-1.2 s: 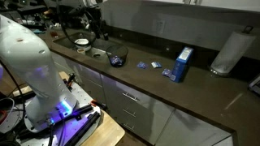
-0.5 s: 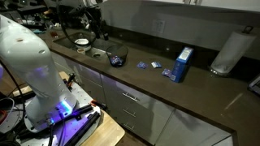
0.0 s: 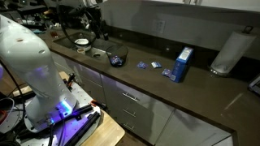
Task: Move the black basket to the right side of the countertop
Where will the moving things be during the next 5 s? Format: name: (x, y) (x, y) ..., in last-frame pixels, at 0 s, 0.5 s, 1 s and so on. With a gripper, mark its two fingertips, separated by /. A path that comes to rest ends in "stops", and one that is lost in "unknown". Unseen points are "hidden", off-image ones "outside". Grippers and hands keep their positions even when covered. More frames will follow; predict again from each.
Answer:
black mesh basket: (117, 56) (117, 56) (117, 56) (117, 56) (117, 56) (117, 56) (118, 56) (119, 55) (124, 56) (133, 57) (142, 59)
gripper: (107, 40)/(100, 38) (107, 41)/(100, 39) (112, 47)/(105, 43) (114, 52)/(110, 47) (116, 56)/(113, 51) (118, 59)/(115, 55) (117, 58)/(117, 57) (119, 54)/(119, 54) (126, 53)/(126, 53) (135, 55)/(135, 55) (143, 54)/(143, 54)

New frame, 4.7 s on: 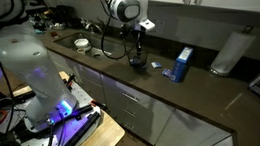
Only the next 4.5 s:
black mesh basket: (138, 58) (145, 61) (153, 63) (164, 67) (172, 70) (175, 72) (180, 77) (180, 81) stops
blue snack box: (182, 64) (182, 64) (182, 64) (186, 66) (190, 67) (194, 67) (196, 67) (195, 67) stops
gripper: (139, 55)/(139, 55) (146, 54)/(146, 54) (152, 60)/(152, 60) (160, 63)/(160, 63) (169, 66)/(169, 66) (171, 70)/(172, 69) (174, 72)/(175, 71) (168, 76)/(171, 73) (158, 63)/(163, 57) (144, 46)/(146, 41)

